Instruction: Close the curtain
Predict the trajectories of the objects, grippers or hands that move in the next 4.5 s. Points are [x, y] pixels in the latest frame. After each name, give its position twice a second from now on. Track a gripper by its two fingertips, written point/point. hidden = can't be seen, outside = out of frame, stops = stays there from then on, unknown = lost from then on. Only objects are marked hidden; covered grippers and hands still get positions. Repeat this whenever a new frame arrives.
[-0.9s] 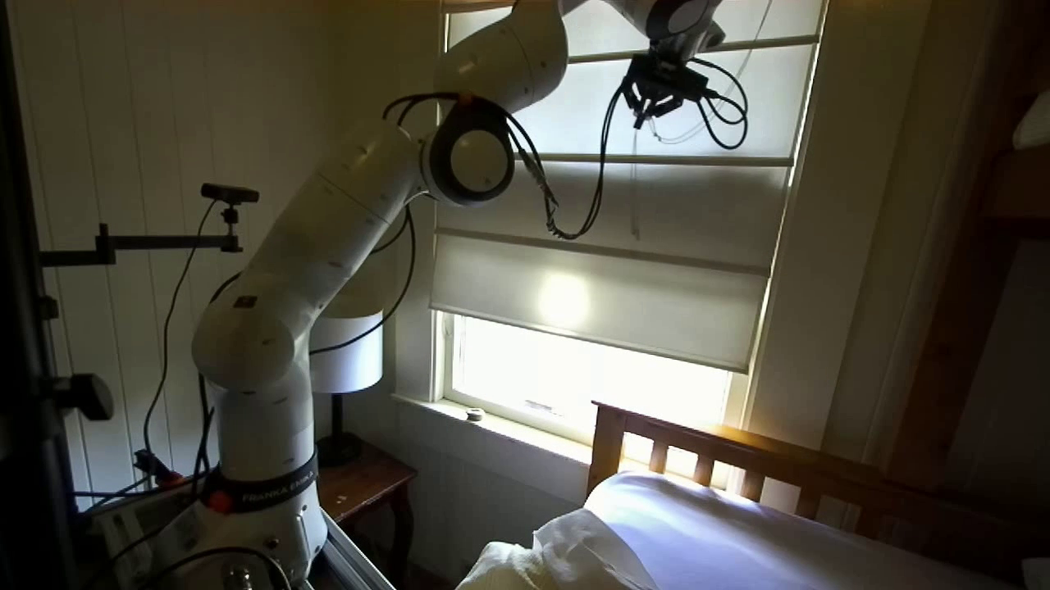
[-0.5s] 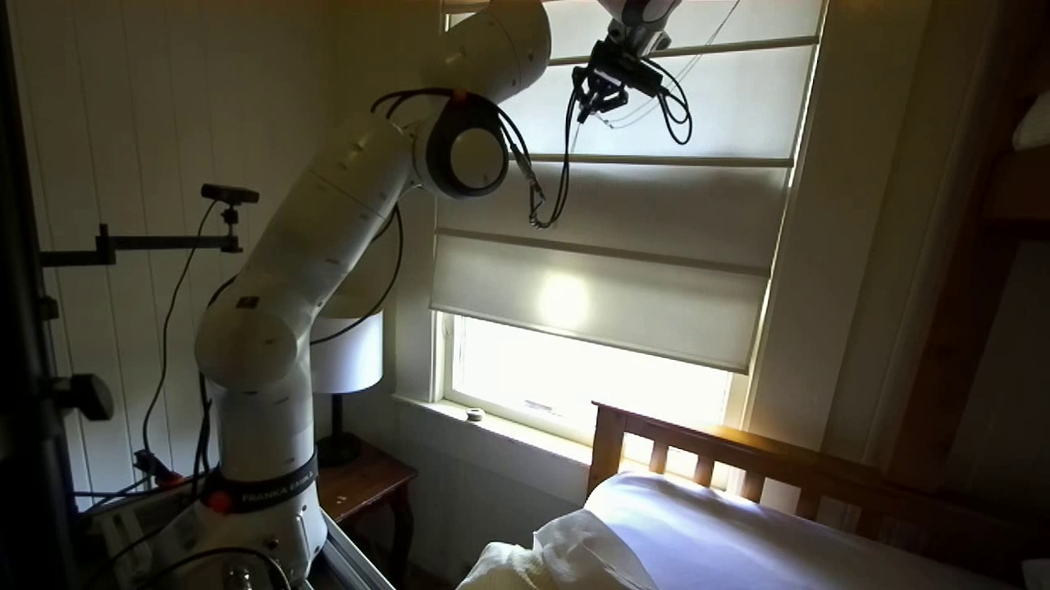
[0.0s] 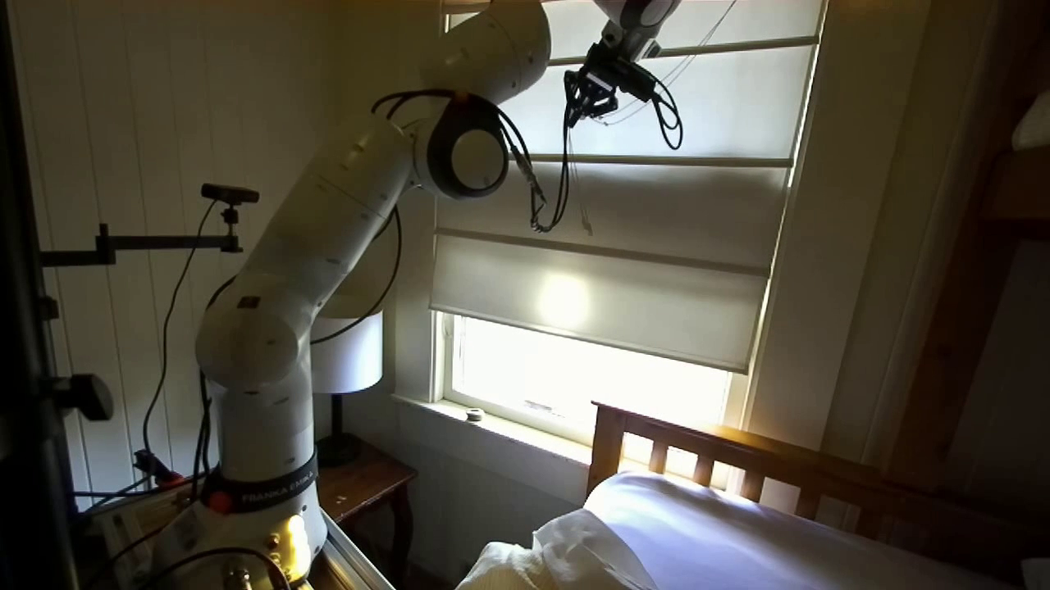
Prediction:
white roman curtain: [620, 175] [620, 175] [622, 175] [622, 174] [621, 179] [621, 183] [619, 192] [618, 201] [617, 206] [616, 214]
curtain pull cord: [620, 102] [553, 88] [528, 82] [536, 80] [566, 84] [587, 91] [619, 85] [672, 72] [699, 65] [778, 39]
gripper: [571, 125]/[570, 125] [523, 117]/[522, 117] [498, 112]/[497, 112] [492, 118]/[491, 117] [550, 106]/[549, 106] [596, 87]/[595, 87] [616, 71]/[615, 71] [689, 21]/[688, 21] [708, 0]/[707, 1] outside

